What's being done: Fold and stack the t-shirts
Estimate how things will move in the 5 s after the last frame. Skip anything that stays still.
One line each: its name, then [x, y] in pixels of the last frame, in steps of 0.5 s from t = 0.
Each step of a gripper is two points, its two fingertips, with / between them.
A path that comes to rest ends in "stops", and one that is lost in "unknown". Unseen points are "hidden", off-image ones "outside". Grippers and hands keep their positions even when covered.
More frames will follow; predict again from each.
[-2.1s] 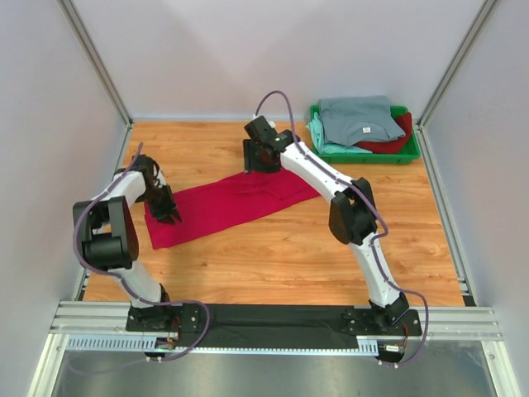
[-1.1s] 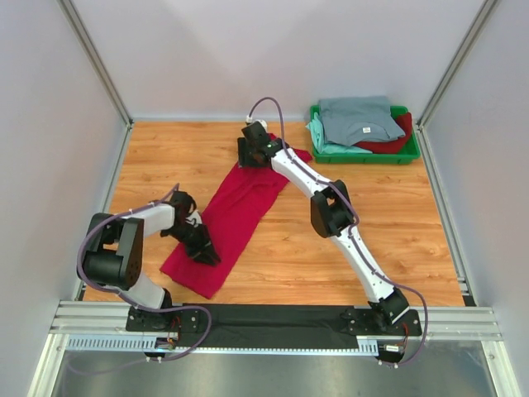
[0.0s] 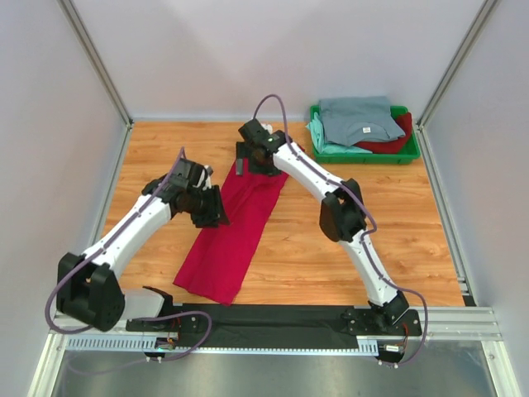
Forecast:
crimson t-shirt: [241, 218] [243, 217] [244, 213] [257, 218] [264, 220] [263, 218] [260, 209] stops
robot's left gripper: [219, 226]/[229, 223] [206, 247]/[218, 244] [229, 260]/[238, 258] [271, 276]/[277, 275] [257, 240]/[268, 240] [213, 249]/[226, 244] [215, 258]/[227, 253] [228, 274]/[237, 269] [229, 282]/[236, 278] [233, 283]/[239, 279] [234, 282]/[235, 282]
robot's right gripper: [245, 175]/[270, 175] [248, 183]/[272, 178] [264, 155]/[291, 153] [305, 184]/[334, 184] [290, 183]/[315, 182] [255, 185]/[279, 182] [250, 168]/[273, 167] [271, 174]/[297, 173] [296, 267]/[312, 269] [288, 268]/[300, 271] [292, 276]/[296, 277]

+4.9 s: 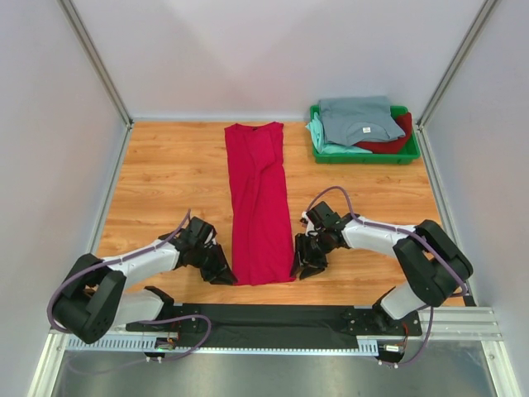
crimson t-shirt: [260, 204] [260, 208] [260, 204] [260, 191] [260, 181] [260, 179] [260, 176] stops
robot's left gripper: [233, 283]/[236, 281] [229, 285]/[229, 285] [231, 289]/[231, 289] [235, 215]/[235, 215] [237, 193]/[237, 193] [236, 185]/[236, 185] [234, 179]/[236, 177] [234, 179]/[238, 177] [245, 180]/[248, 178] [231, 183]/[238, 180] [234, 239]/[238, 236]
robot's right gripper: [290, 276]/[298, 278] [300, 284]/[300, 284] [299, 286]/[299, 286] [287, 211]/[287, 211] [286, 190]/[286, 190] [284, 181]/[284, 181] [284, 174]/[286, 175] [283, 172]/[288, 174] [274, 178]/[274, 179] [288, 175]/[294, 177] [295, 219]/[302, 221]

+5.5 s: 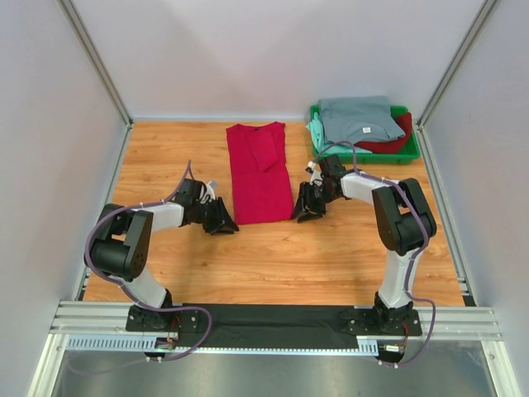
crimson t-shirt: [260, 174] [260, 174] [260, 174] [258, 179] [258, 183] [259, 187] [259, 192] [260, 197] stops
robot's left gripper: [234, 231]/[238, 229] [237, 222]/[240, 221] [239, 222]/[239, 222] [234, 225]/[234, 225] [228, 238]/[233, 237] [243, 203]/[246, 202] [243, 198]/[245, 197] [228, 206]/[234, 204] [223, 262]/[230, 257] [228, 262]/[234, 253] [229, 259]/[234, 250]
robot's right gripper: [291, 218]/[297, 220] [289, 217]/[295, 219] [292, 216]/[292, 216] [294, 218]/[294, 218] [296, 224]/[302, 226] [282, 189]/[285, 190] [276, 192]/[276, 193] [280, 205]/[287, 208] [295, 242]/[304, 247] [289, 247]/[299, 255] [288, 245]/[295, 254]

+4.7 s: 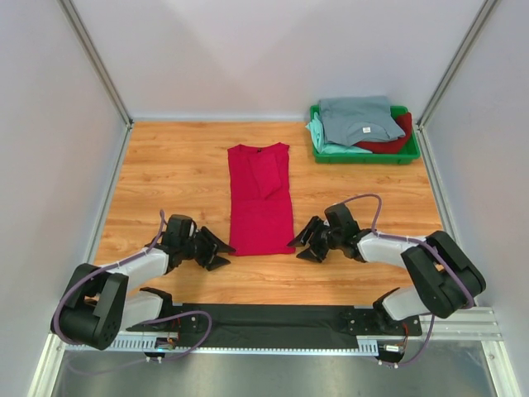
crimson t-shirt: [260, 200] [260, 200] [260, 200] [260, 200] [261, 210] [261, 227] [262, 230] [262, 216] [261, 208] stops
robot's left gripper: [229, 260]/[234, 250] [230, 258]/[234, 249] [231, 255]/[234, 248] [232, 253]/[233, 250] [229, 256]/[229, 256] [223, 275]/[223, 275] [218, 266]/[218, 266] [229, 204]/[229, 204] [239, 173]/[239, 173] [227, 159]/[235, 153] [237, 171]/[242, 169]
robot's right gripper: [287, 246]/[296, 255] [288, 245]/[294, 254] [289, 246]/[294, 253] [289, 246]/[291, 250] [292, 254]/[292, 254] [289, 283]/[289, 283] [290, 267]/[290, 267] [285, 213]/[285, 213] [286, 189]/[286, 189] [306, 166]/[313, 171] [287, 179]/[297, 182]

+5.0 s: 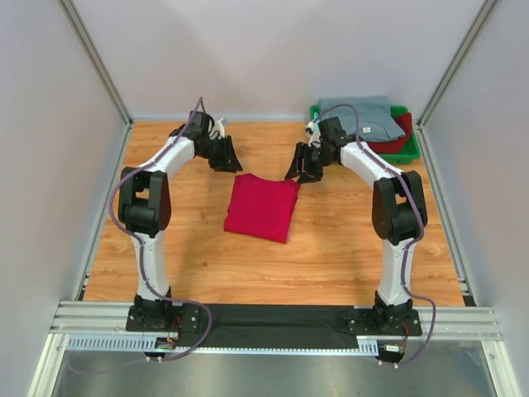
crimson t-shirt: [261, 208] [261, 208] [261, 207] [261, 206] [261, 200] [263, 192] [267, 187] stops
robot's left gripper: [237, 171]/[242, 169] [243, 179]/[250, 177] [246, 176]/[248, 175] [248, 173]/[248, 173] [242, 161]/[242, 161] [242, 158]/[242, 158] [223, 156]/[230, 154] [246, 169]/[250, 168] [245, 161]/[249, 160] [243, 165]/[248, 164] [246, 164]/[246, 164]
robot's right gripper: [287, 179]/[297, 182] [290, 188]/[300, 191] [291, 186]/[298, 189] [294, 190]/[294, 190] [298, 182]/[298, 182] [300, 174]/[300, 175] [302, 158]/[310, 159] [295, 179]/[302, 182] [290, 190]/[296, 193] [290, 205]/[297, 208] [287, 212]/[293, 215]

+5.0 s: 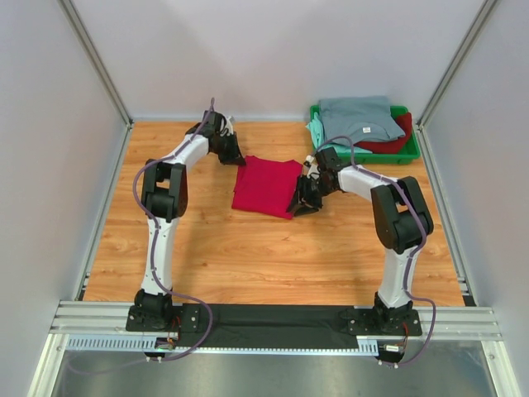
crimson t-shirt: [267, 187] [261, 179] [260, 179] [260, 179] [260, 179] [260, 179] [260, 179] [256, 177] [229, 170] [192, 161] [168, 153]
robot's left gripper: [246, 164]/[246, 164] [239, 154]/[239, 154] [230, 159]/[237, 157] [222, 189]/[229, 187] [223, 169]/[234, 167] [228, 160]/[239, 159] [236, 161]/[246, 159] [240, 161]/[240, 161] [209, 155]/[209, 155] [161, 144]/[161, 144] [145, 136]/[145, 136]
robot's right gripper: [287, 212]/[293, 215] [290, 215]/[291, 215] [283, 175]/[294, 179] [284, 167]/[293, 170] [290, 172]/[302, 175] [302, 188]/[315, 191] [302, 188]/[315, 191] [303, 190]/[316, 193] [303, 196]/[315, 199] [302, 207]/[314, 210] [304, 211]/[317, 213]

